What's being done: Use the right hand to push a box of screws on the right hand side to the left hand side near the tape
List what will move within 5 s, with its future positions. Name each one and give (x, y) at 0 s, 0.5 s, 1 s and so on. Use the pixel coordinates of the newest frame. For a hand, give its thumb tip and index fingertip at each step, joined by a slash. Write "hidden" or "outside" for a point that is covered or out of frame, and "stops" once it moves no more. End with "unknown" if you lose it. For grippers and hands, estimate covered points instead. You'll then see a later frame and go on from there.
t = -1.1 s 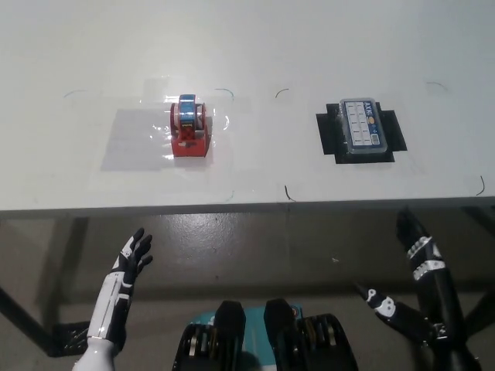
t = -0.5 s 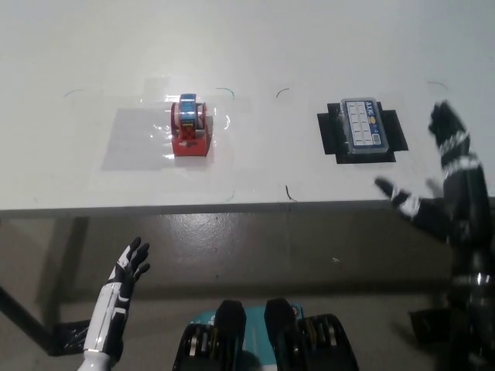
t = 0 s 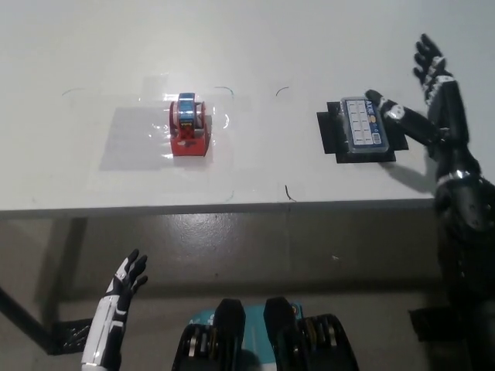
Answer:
clear plastic box of screws: (364, 124) (365, 124) (364, 125) (352, 128) (322, 132) (290, 136) (261, 140) (220, 149) (192, 153) stops
red tape dispenser: (189, 125) (190, 125) (189, 125) (188, 125) (186, 126) (184, 126) (181, 127) (172, 127) (156, 126) stops
left robot hand: (127, 277)/(137, 250) (125, 286)/(136, 258) (124, 289)/(134, 261) (123, 288)/(133, 261) (122, 286)/(132, 259) (122, 285)/(131, 258) (121, 284)/(131, 257) (120, 278)/(130, 252) (120, 275)/(130, 249) stops
right robot hand: (367, 93)/(424, 34) (345, 107)/(391, 70) (343, 116)/(386, 86) (333, 116)/(377, 90) (310, 109)/(354, 95) (291, 104)/(329, 100) (270, 104)/(302, 105) (228, 111)/(259, 110) (217, 109)/(241, 118) (234, 119)/(273, 113) (343, 150)/(394, 128)

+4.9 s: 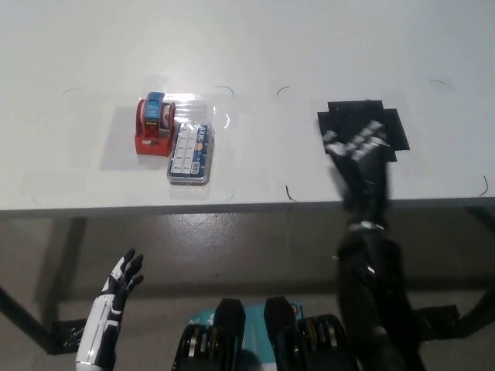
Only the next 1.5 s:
left robot hand: (122, 275)/(133, 249) (118, 262)/(130, 236) (100, 222)/(111, 195) (97, 225)/(109, 198)
right robot hand: (326, 134)/(374, 118) (410, 213)/(472, 165) (358, 291)/(403, 218) (339, 306)/(379, 231)

